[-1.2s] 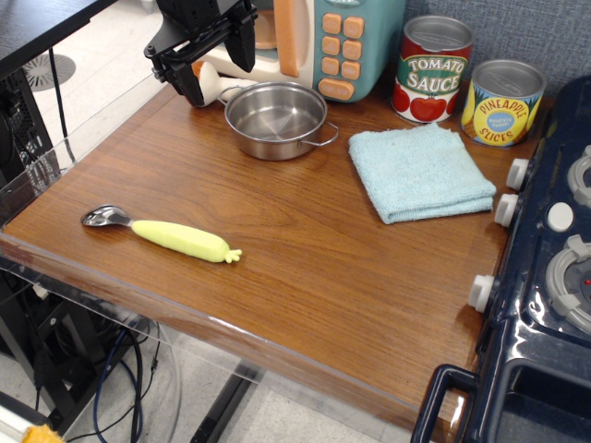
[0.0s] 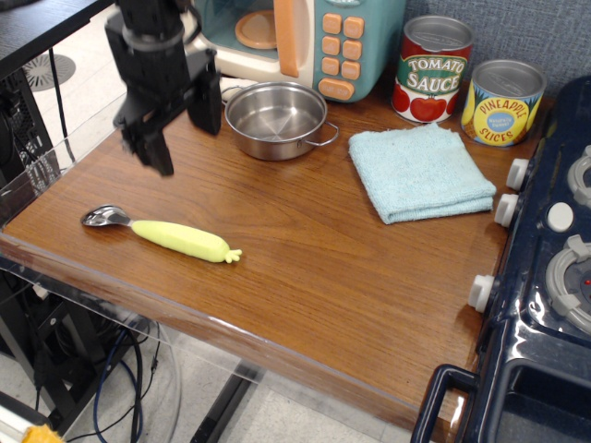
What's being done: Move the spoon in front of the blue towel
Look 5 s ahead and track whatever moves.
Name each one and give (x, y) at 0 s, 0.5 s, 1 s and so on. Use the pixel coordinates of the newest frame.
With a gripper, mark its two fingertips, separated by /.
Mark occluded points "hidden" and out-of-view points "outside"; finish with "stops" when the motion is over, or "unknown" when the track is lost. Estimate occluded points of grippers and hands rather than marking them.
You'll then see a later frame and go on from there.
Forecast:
spoon with yellow-green handle: (163, 234) (163, 234) (171, 230) (179, 226) (182, 192) (238, 164) (329, 210) (363, 262) (384, 294) stops
black robot gripper: (167, 174)/(213, 134) (167, 231)/(216, 194) (169, 243)/(208, 215) (171, 243)/(199, 224) (174, 215)/(205, 196) (223, 195)/(261, 180) (304, 234)/(349, 234) (338, 278)/(380, 286) (355, 303)/(400, 314) (341, 278)/(398, 288) (326, 241)/(395, 251)

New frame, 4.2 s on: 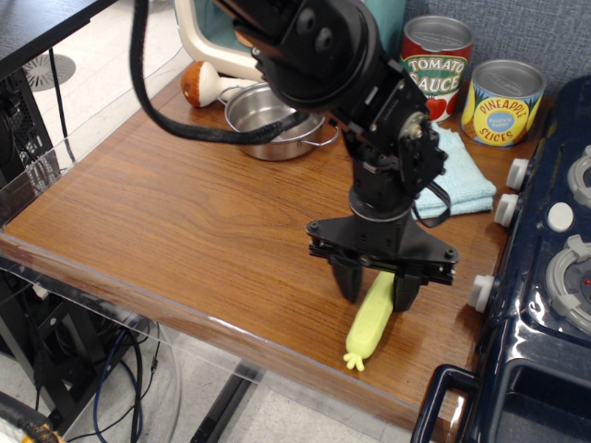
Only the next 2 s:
black robot gripper: (351, 301)/(401, 310) (335, 263)/(397, 273) (319, 226)/(393, 236) (313, 210)/(391, 221) (313, 210)/(391, 221)

